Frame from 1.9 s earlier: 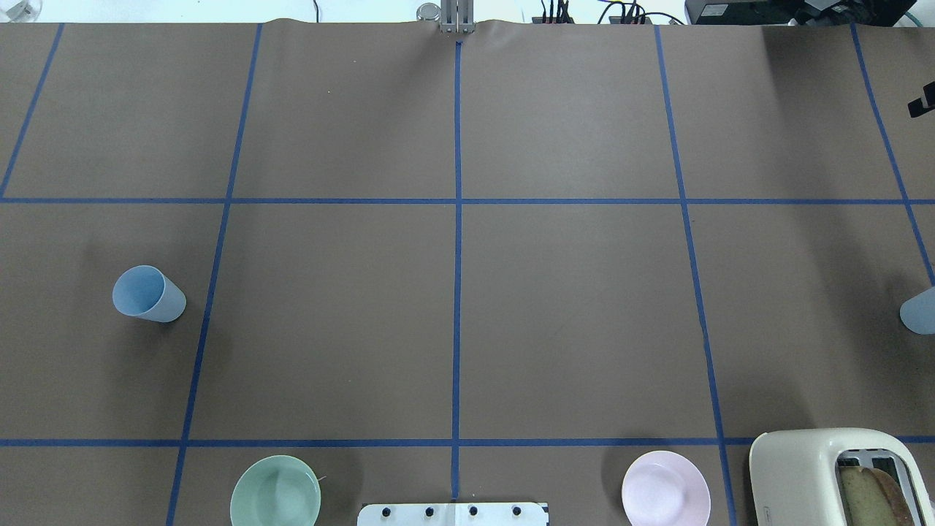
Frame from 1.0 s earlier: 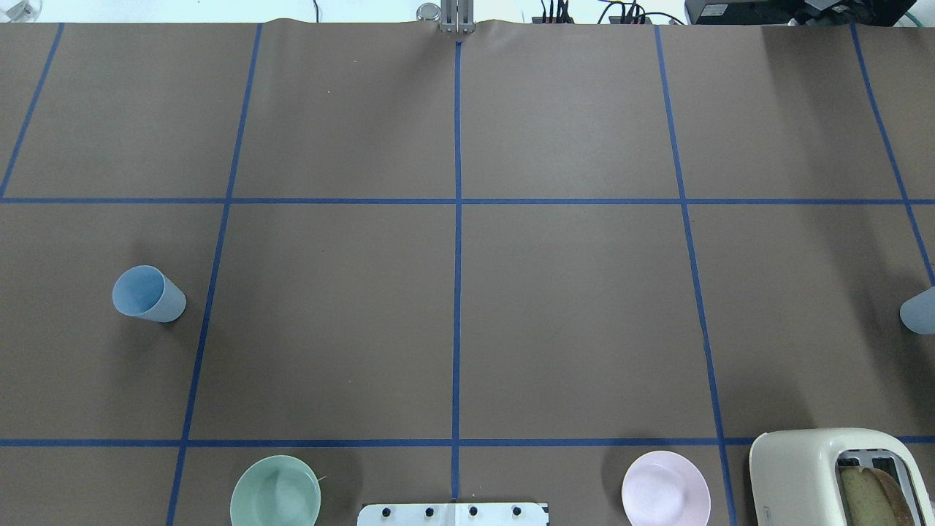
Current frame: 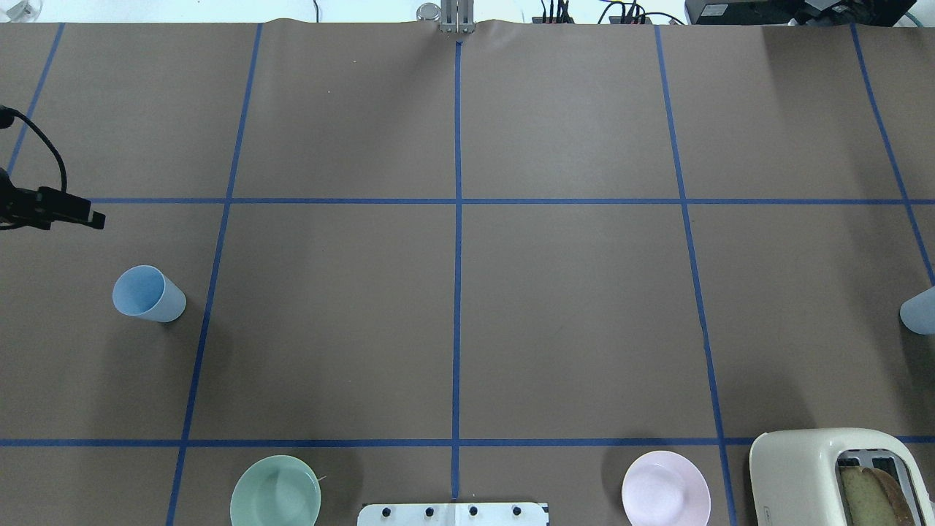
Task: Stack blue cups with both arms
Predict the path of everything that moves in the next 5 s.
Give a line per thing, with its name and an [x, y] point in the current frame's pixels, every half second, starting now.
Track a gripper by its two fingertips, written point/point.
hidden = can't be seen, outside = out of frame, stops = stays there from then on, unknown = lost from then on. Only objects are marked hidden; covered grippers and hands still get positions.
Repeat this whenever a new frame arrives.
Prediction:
light blue cup: [148, 294] [148, 294] [148, 294] [149, 296] [151, 297] [172, 292] [209, 272] [274, 234] [305, 216] [329, 201] [335, 198]
robot's left gripper: [50, 221]/[100, 221] [87, 271]/[135, 273] [100, 289]/[148, 293] [106, 293]/[148, 298] [134, 296]/[137, 296] [159, 294]/[161, 294] [222, 255]/[224, 255] [275, 226]/[277, 226] [290, 218]/[292, 217] [310, 207]/[312, 206] [319, 203]/[320, 203]

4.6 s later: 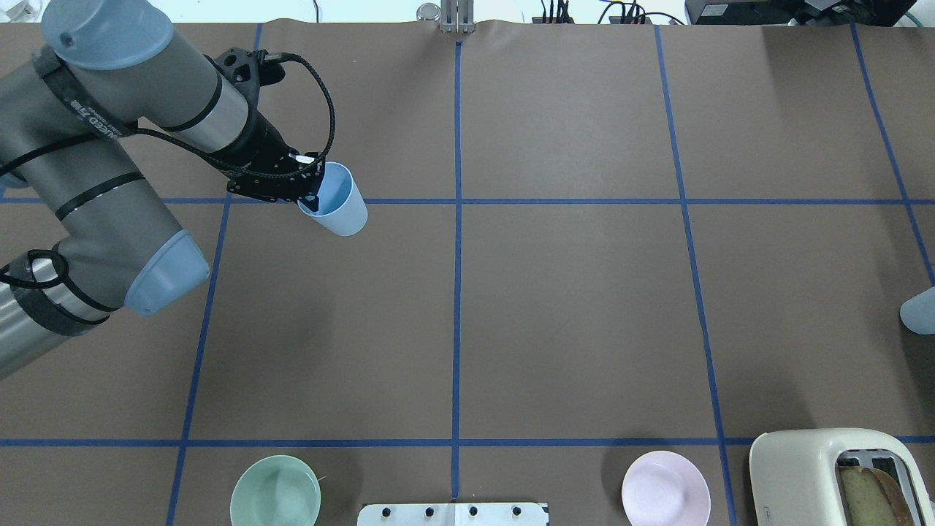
light blue cup: [333, 199] [335, 198] [338, 198] [346, 194] [375, 191] [404, 204] [427, 230] [443, 249] [447, 257] [452, 265] [455, 266]
light blue cup: [926, 310] [927, 311] [927, 312] [925, 304] [912, 266] [887, 208] [857, 141] [829, 93] [809, 83] [793, 77] [778, 75]
robot's left gripper: [313, 205]/[314, 205] [319, 203]/[321, 203] [319, 203]/[321, 203] [325, 201]/[327, 201] [356, 191]/[357, 190] [393, 210]/[395, 210] [416, 236]/[417, 236] [425, 255]/[426, 255] [428, 261]/[429, 261] [432, 266]/[434, 266] [416, 265]/[455, 262]
robot's right gripper: outside outside outside outside outside [930, 199]/[931, 200] [896, 128]/[897, 128] [862, 88]/[864, 89] [836, 77]/[838, 77] [831, 77]/[833, 78] [823, 73]/[825, 73]

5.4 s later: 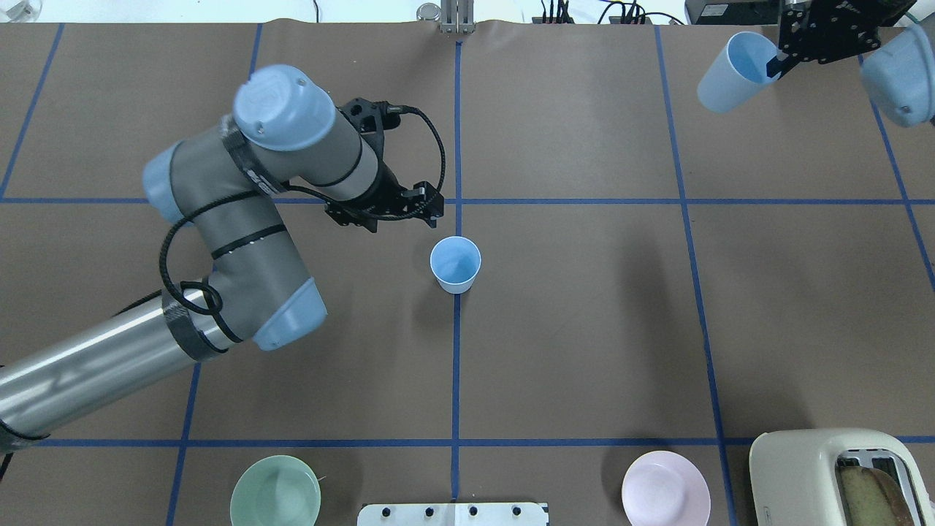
light blue cup: [738, 72] [634, 109] [555, 150] [505, 180] [478, 203] [460, 213] [456, 228] [452, 242] [451, 251] stops
robot's left gripper: [377, 225]/[431, 221] [264, 147]/[316, 147] [146, 102]/[197, 106] [60, 92]/[108, 100] outside/[44, 96] outside/[21, 95] stops
robot's right gripper: [771, 74]/[773, 75] [663, 116]/[664, 117] [588, 159]/[589, 159] [534, 189]/[536, 190] [504, 213]/[506, 213] [487, 222]/[489, 223] [480, 239]/[482, 240] [479, 249]/[481, 249] [478, 254]/[480, 254] [478, 254]/[480, 255] [471, 252]/[487, 257]

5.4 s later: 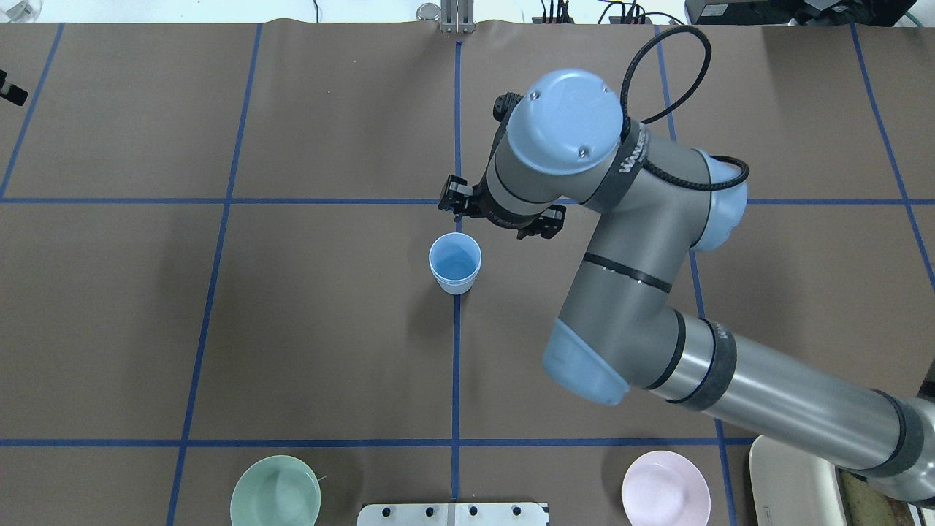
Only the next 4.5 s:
robot's left gripper: outside/[21, 99] outside/[19, 101] outside/[10, 108] outside outside outside outside stops
robot's right gripper: [466, 217]/[517, 232] [565, 135]/[628, 146] [737, 86]/[798, 89] [867, 97]/[927, 93] [920, 116]/outside outside outside outside outside outside

